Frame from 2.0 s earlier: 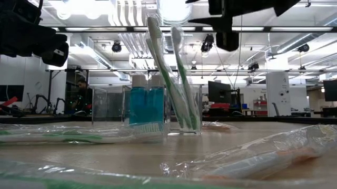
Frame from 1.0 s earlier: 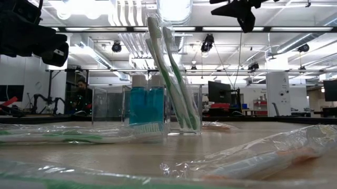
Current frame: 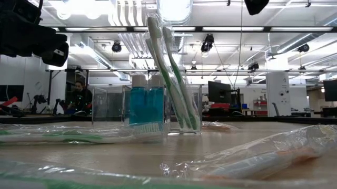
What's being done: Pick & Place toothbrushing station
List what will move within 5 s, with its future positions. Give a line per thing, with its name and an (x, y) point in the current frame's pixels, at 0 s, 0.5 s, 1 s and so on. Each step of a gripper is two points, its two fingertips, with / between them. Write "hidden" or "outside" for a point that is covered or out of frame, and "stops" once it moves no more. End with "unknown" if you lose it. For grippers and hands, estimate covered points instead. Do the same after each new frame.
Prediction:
wrapped green toothbrush: (137, 183) (137, 183) (137, 183) (137, 183) (137, 183) (137, 183) (137, 185) (203, 186) (226, 131) (191, 39) (213, 6)

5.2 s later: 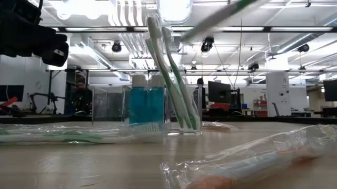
wrapped green toothbrush: (237, 8) (234, 17) (232, 29) (219, 49) (209, 53) (206, 51) (226, 69) (264, 112) (274, 130) stops
wrapped green toothbrush: (179, 77) (179, 77) (179, 77) (174, 78) (172, 78) stops
robot's right gripper: outside outside outside (265, 11)/(265, 13) (240, 12)/(240, 14) (236, 10)/(238, 17) outside/(229, 18) outside/(209, 21) (238, 6)/(245, 24) (278, 28)/(284, 39) (315, 64)/(315, 74)

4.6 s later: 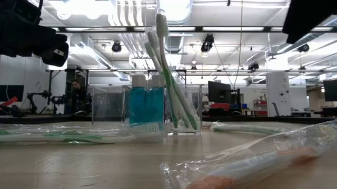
wrapped green toothbrush: (274, 130) (274, 130) (274, 130) (274, 130) (275, 126) (279, 110) (283, 94) (258, 61) (225, 23) (209, 12) (205, 20)
robot's right gripper: (287, 34)/(291, 44) (318, 77)/(317, 86) (334, 112)/(331, 118) outside outside outside outside outside outside outside outside

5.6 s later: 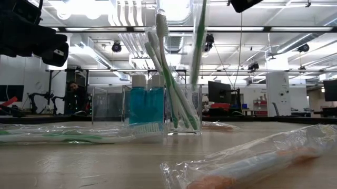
wrapped green toothbrush: (201, 29) (199, 66) (194, 76) stops
robot's right gripper: outside (208, 11)/(208, 11) (202, 35)/(202, 35) (202, 31)/(202, 31) (196, 21)/(206, 34) (187, 3)/(196, 18) outside outside outside outside/(251, 6) (242, 31)/(244, 39)

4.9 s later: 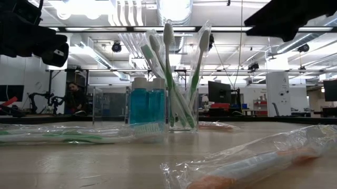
wrapped green toothbrush: (195, 78) (195, 78) (195, 78) (175, 79) (153, 78) (131, 77) stops
clear acrylic organizer with toiletries: (146, 109) (146, 109) (146, 109) (124, 109) (98, 109) (72, 109) stops
wrapped green toothbrush: (171, 81) (171, 81) (171, 81) (150, 81) (127, 80) (104, 79) stops
robot's right gripper: (244, 24)/(246, 33) (224, 59)/(224, 67) (202, 90)/(203, 96) (169, 91)/(175, 97) (138, 84)/(145, 92) (130, 84)/(137, 92) (170, 47)/(172, 58) (219, 23)/(217, 36) (243, 38)/(239, 46) (248, 53)/(242, 56) (248, 53)/(242, 56)

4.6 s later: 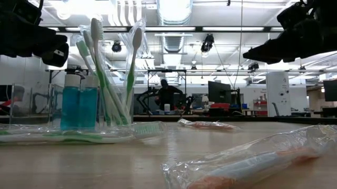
wrapped green toothbrush: (131, 77) (131, 77) (131, 77) (131, 77) (131, 77) (131, 77) (132, 77) (132, 77) (132, 77) (127, 77) (120, 77)
robot's left gripper: (63, 46)/(53, 41) (63, 46)/(53, 41) (63, 46)/(53, 40) (66, 11)/(57, 4) (70, 36)/(62, 26) (54, 74)/(46, 67) (48, 88)/(43, 83) (47, 79)/(41, 72) (43, 86)/(38, 80) (52, 94)/(48, 91) (66, 94)/(63, 94)

